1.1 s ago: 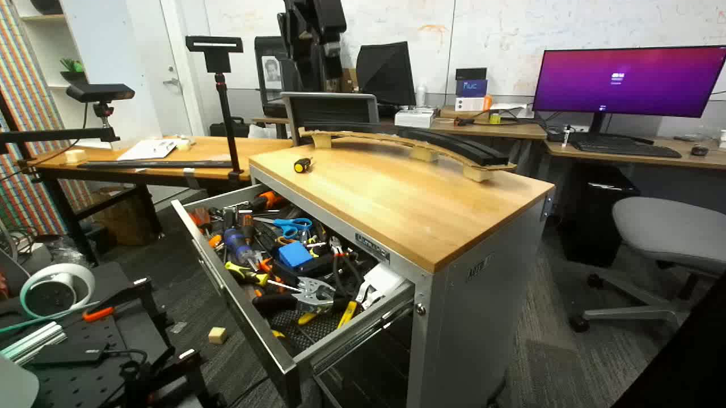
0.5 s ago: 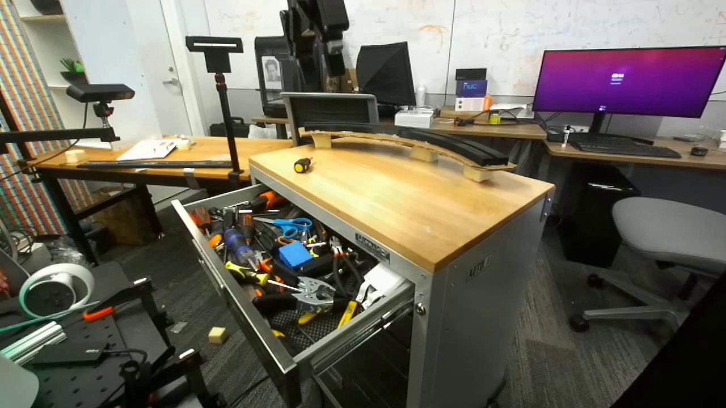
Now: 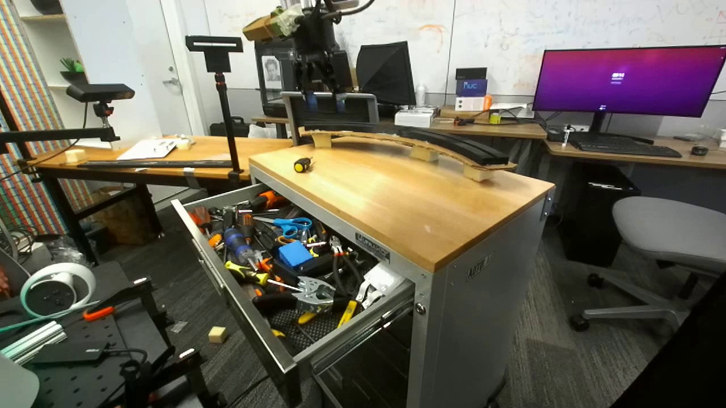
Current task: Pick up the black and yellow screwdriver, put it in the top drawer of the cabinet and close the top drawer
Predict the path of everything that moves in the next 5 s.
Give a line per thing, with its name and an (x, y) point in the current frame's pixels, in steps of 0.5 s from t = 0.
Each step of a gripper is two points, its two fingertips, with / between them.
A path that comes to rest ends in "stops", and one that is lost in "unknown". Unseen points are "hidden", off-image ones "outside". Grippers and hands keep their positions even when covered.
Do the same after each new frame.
black and yellow screwdriver: (303, 165) (303, 165) (303, 165) (291, 167) (272, 170) (272, 191) (272, 212) (274, 212) (275, 211) (276, 211) hidden
metal tool drawer: (288, 275) (288, 275) (288, 275) (288, 275) (288, 275) (288, 275) (288, 275) (291, 275) (293, 274) (302, 269) (322, 256)
gripper: (341, 115)/(315, 114) (317, 151)/(293, 144) (320, 165)/(297, 159) (313, 170)/(304, 168) (283, 175)/(272, 174) (275, 184)/(258, 184) (284, 194)/(258, 191) (241, 230)/(228, 223) (187, 261)/(190, 256) (223, 275)/(223, 275) (275, 257)/(275, 257)

